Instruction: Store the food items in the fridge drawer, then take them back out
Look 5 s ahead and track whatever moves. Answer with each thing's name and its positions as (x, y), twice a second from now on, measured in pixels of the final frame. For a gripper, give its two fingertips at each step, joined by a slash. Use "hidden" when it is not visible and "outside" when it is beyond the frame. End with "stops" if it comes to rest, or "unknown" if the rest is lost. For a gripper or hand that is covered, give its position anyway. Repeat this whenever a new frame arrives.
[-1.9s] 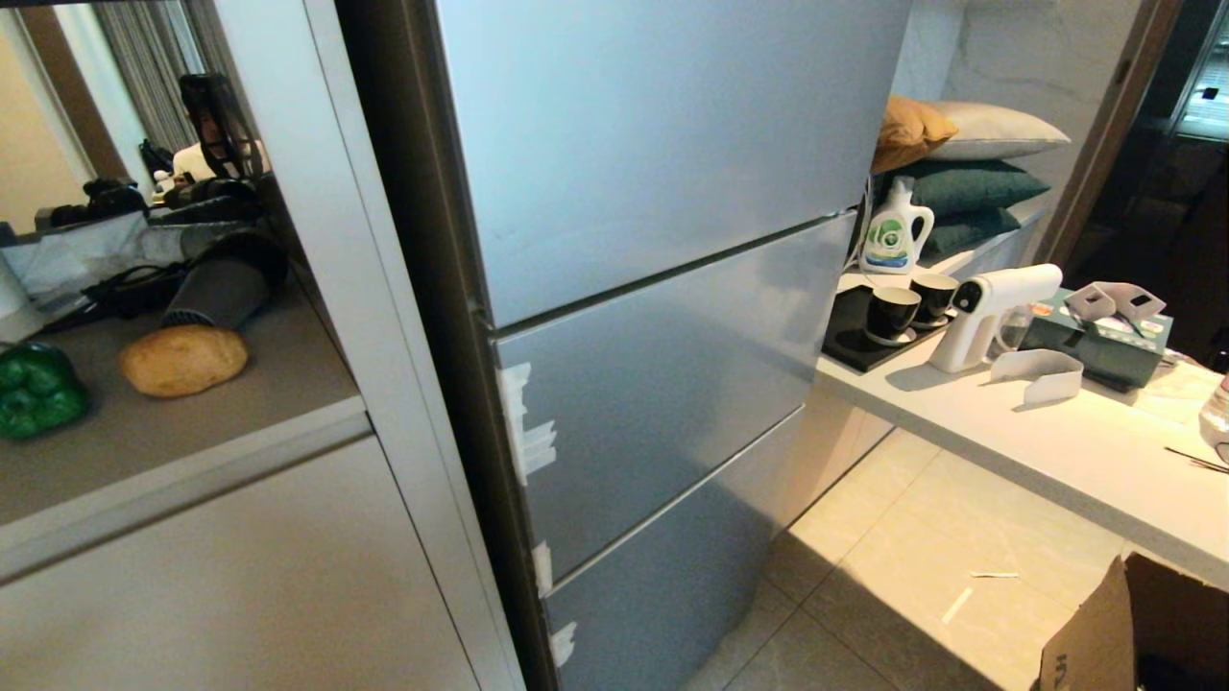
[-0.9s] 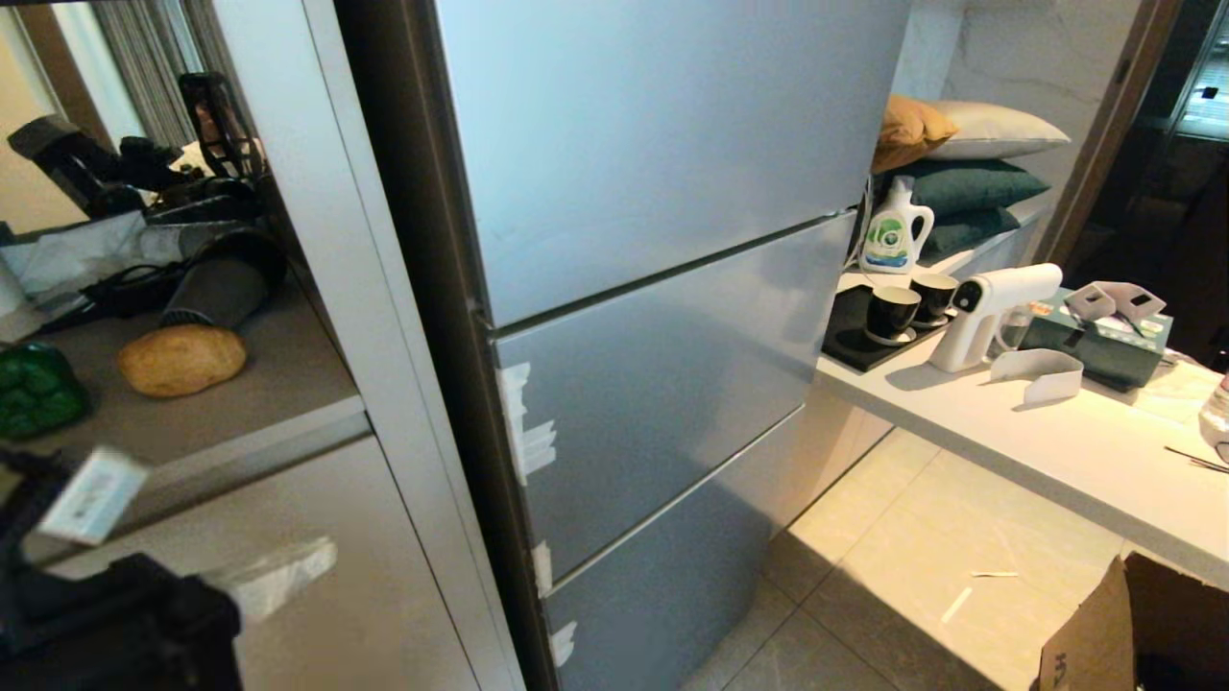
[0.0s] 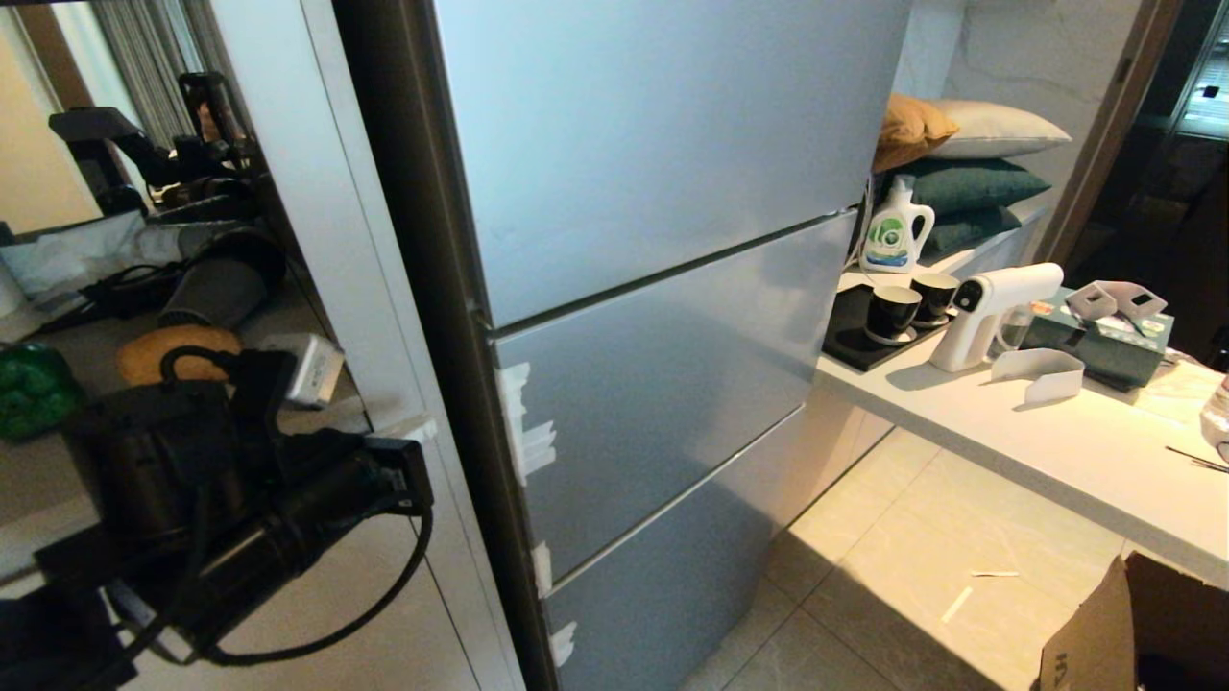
silver fridge door with white tape: (676, 384) (676, 384) (676, 384) (687, 391) (711, 411) (811, 449) (991, 461) (1018, 419) (1022, 393) stops
left gripper: (430, 420)/(434, 430) (460, 389)/(464, 399) (476, 380)/(480, 390) (517, 397)/(521, 408) (586, 455)/(591, 467) (670, 556)/(676, 570) (674, 555)/(680, 568) (551, 423)/(561, 438) (129, 403)/(140, 417) outside outside

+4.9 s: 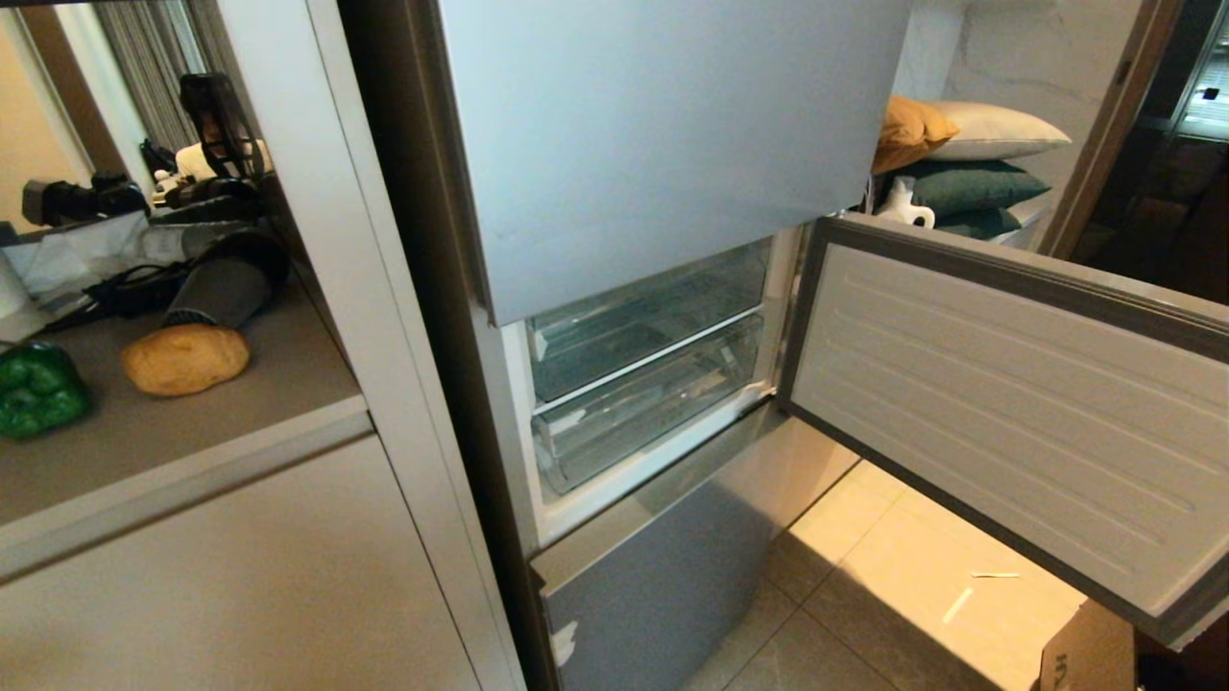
silver fridge door with white tape: (1020, 403) (1020, 393) (1020, 384) (1021, 368) (1026, 319) (1031, 276) (1033, 261) stops
right gripper: outside outside outside outside outside outside outside outside outside (1001, 419)/(1006, 413) (827, 361)/(833, 355)

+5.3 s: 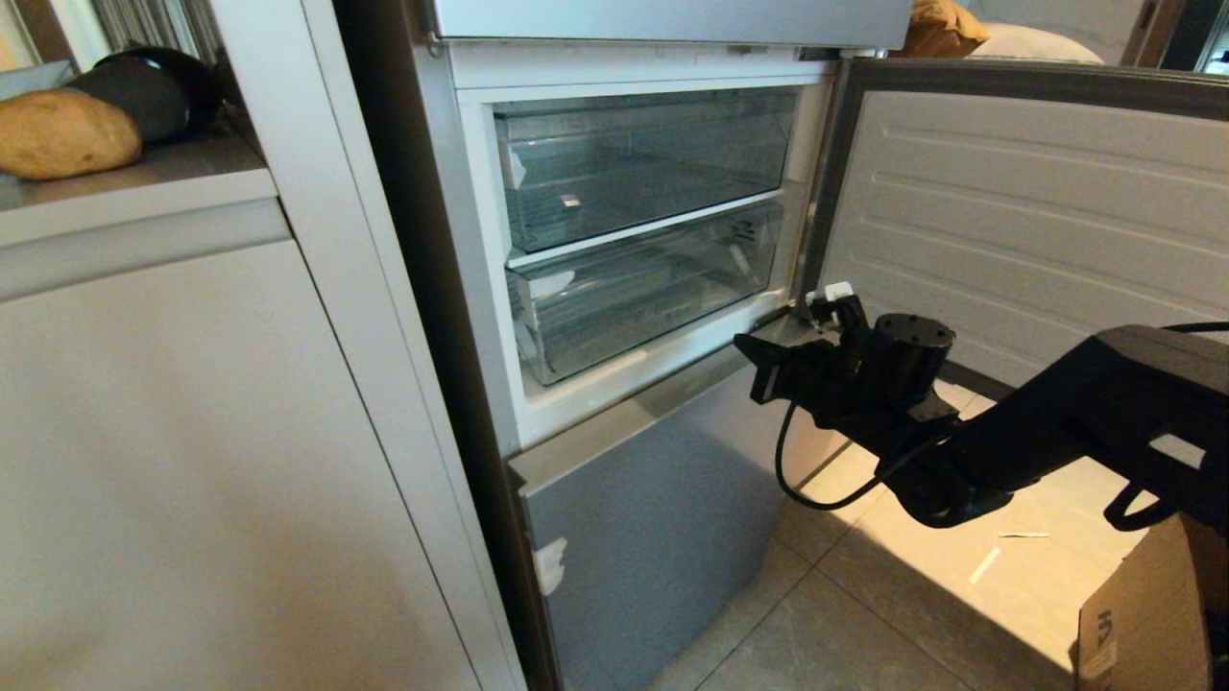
right gripper: (735, 342)/(741, 336) (711, 318)/(715, 312) (688, 299)/(694, 294) (679, 280)/(684, 275) (673, 276)/(679, 270) (671, 277)/(677, 271) (673, 270)/(679, 264) (678, 254)/(684, 248) (720, 269)/(726, 263) (779, 301)/(787, 295) outside

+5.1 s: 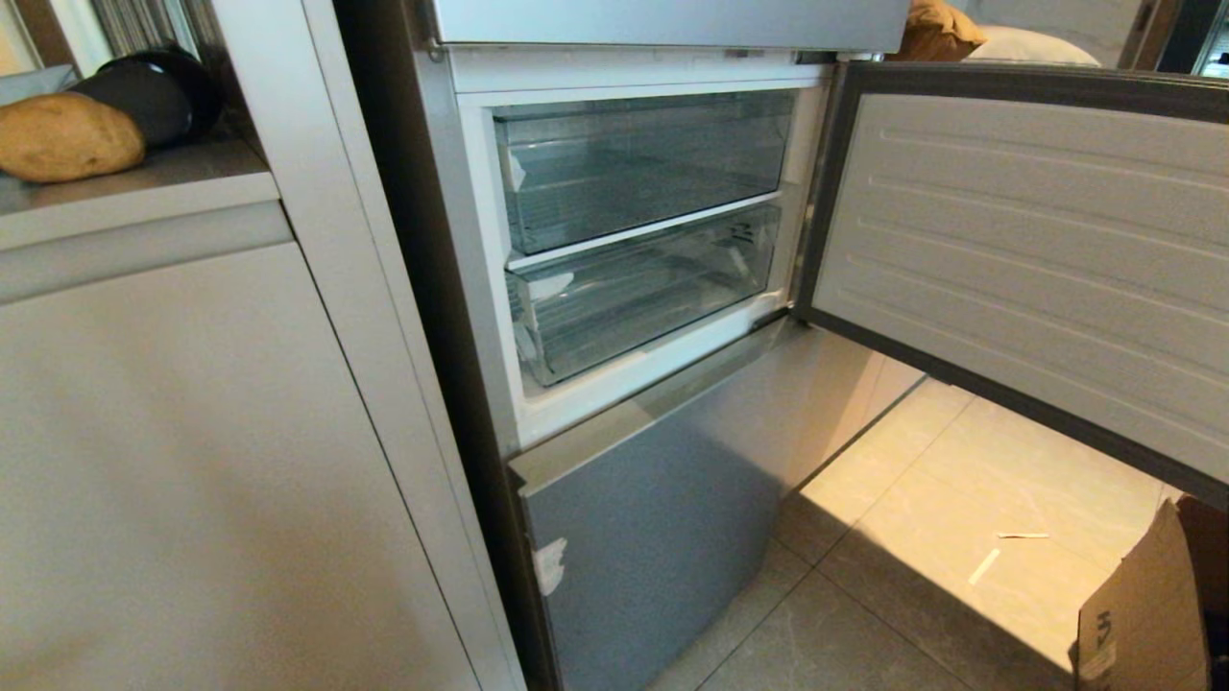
silver fridge door with white tape: (1033, 261) (1033, 261) (1033, 261) (1033, 261) (1064, 264) (1140, 270) (1177, 273) (1181, 275) stops
right gripper: outside outside outside outside outside outside outside outside (979, 390)/(985, 384) (943, 375)/(950, 370) (883, 351)/(891, 345)

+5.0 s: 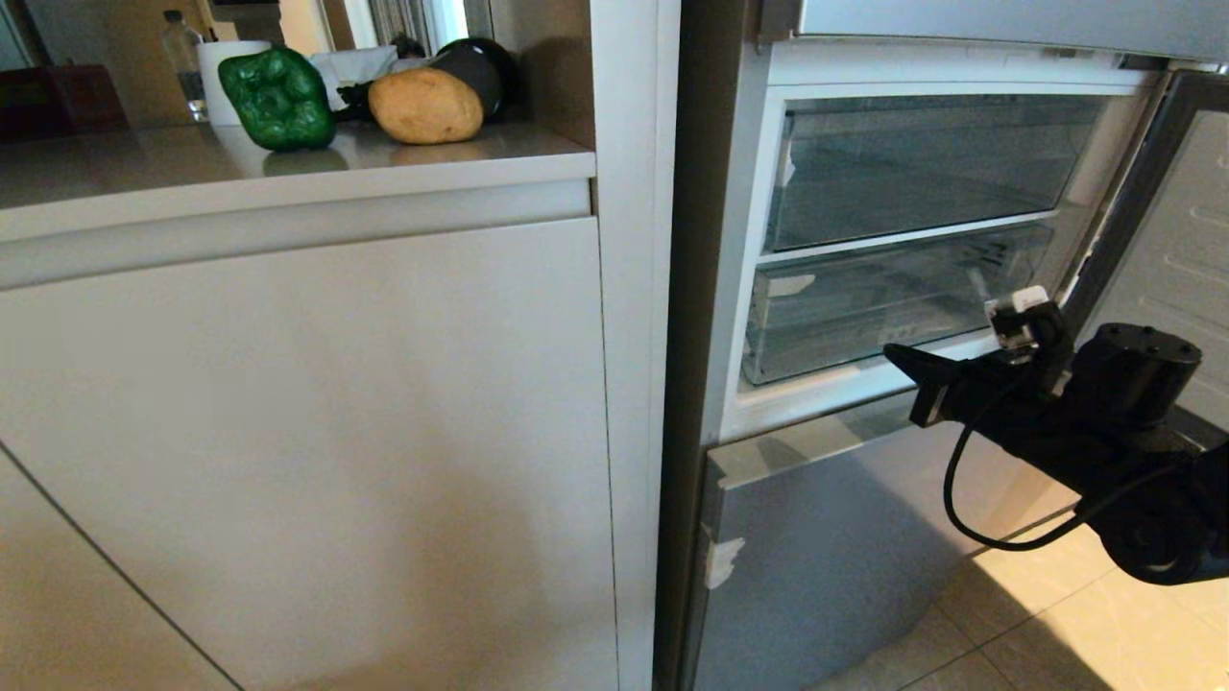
right gripper: (883, 351)/(891, 345) (871, 335)/(916, 315) (853, 314)/(915, 286) (845, 293)/(918, 261) (846, 284)/(922, 252) (845, 282)/(922, 250) (858, 281)/(939, 248) (858, 286)/(938, 255) (853, 291)/(930, 262) (855, 285)/(934, 256) (858, 280)/(938, 249)

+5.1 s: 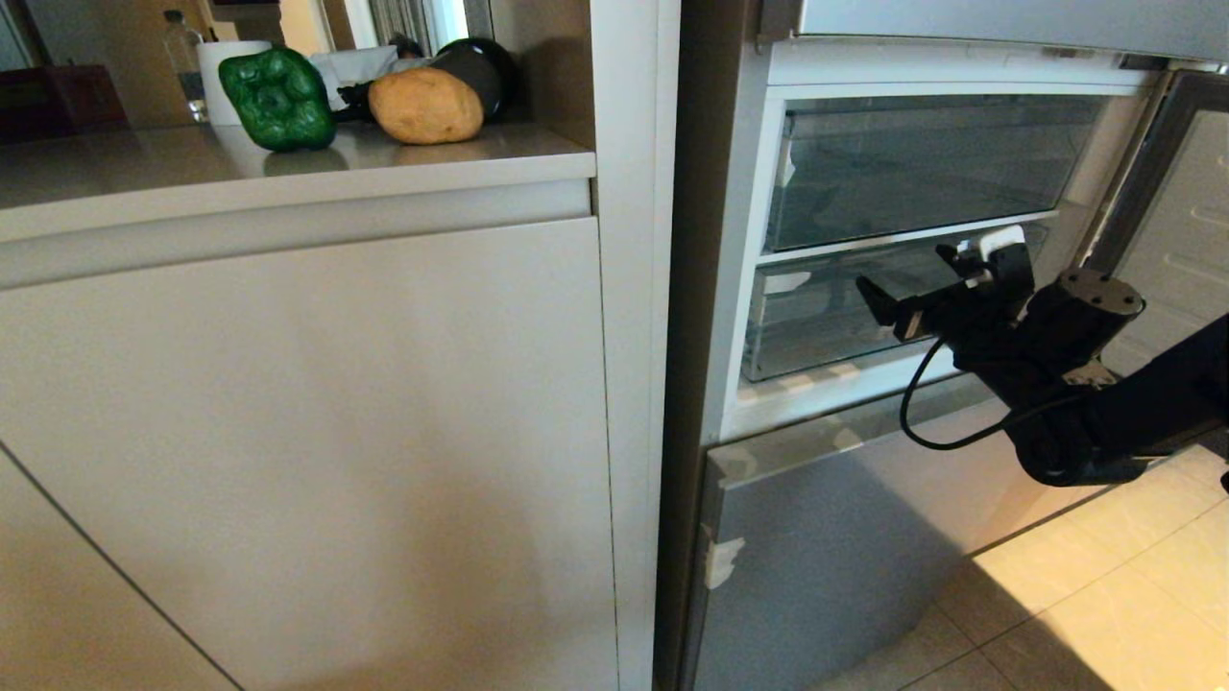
right gripper: (858, 278)/(939, 248) (870, 281)/(953, 249) (865, 292)/(948, 261) (858, 287)/(939, 258) (858, 278)/(940, 249) (862, 272)/(945, 241) (868, 277)/(953, 244) (875, 282)/(962, 247) (879, 284)/(967, 248) (876, 278)/(964, 244) (874, 271)/(960, 239)

